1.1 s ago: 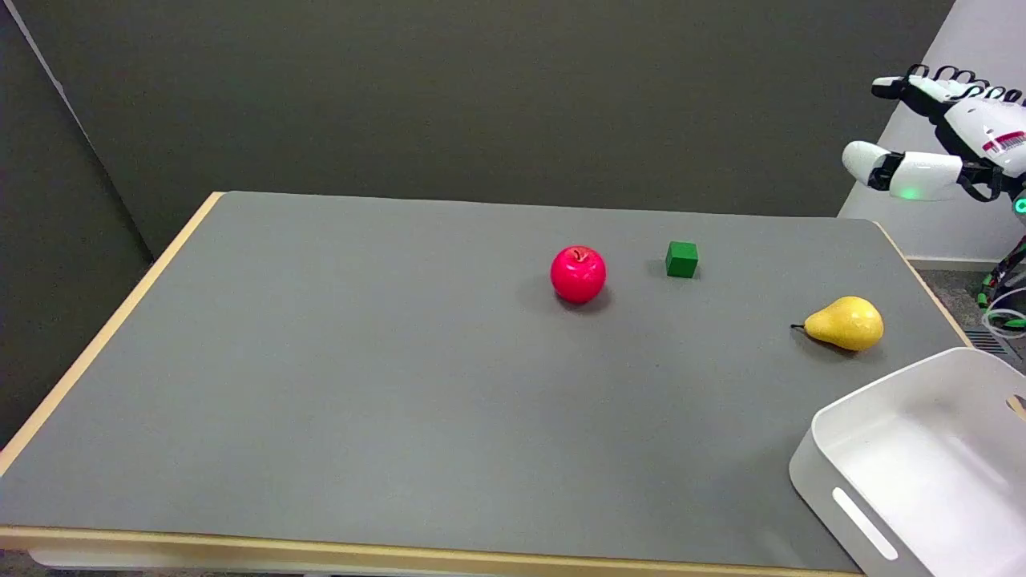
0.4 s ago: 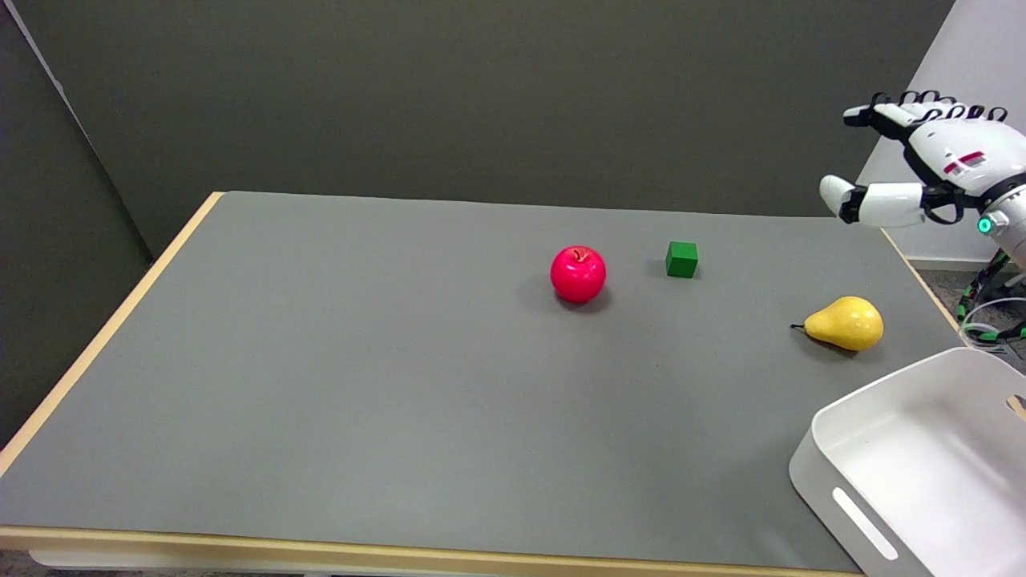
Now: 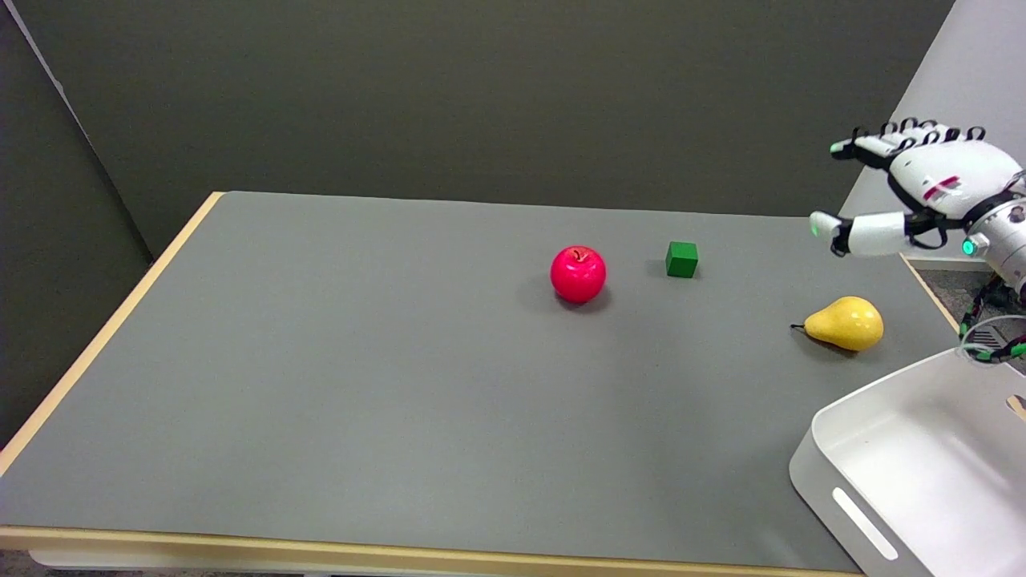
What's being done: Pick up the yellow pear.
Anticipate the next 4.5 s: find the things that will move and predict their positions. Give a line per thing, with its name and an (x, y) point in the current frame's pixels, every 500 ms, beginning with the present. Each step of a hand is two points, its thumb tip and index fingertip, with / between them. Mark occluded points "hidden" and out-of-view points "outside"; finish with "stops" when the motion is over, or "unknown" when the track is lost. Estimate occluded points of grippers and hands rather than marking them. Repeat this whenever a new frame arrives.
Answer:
yellow pear: (845, 324) (845, 324) (845, 324) (845, 324) (845, 324) (845, 324) (845, 324) (840, 322) (843, 297) (880, 200)
white five-fingered robot hand: (811, 221)/(830, 151) (819, 274)/(835, 210) (824, 319)/(838, 258) (823, 330)/(834, 273) (821, 333)/(834, 281) (829, 344)/(835, 285) (858, 354)/(837, 292) (850, 358)/(841, 285) (848, 335)/(853, 260) (870, 244)/(899, 165)

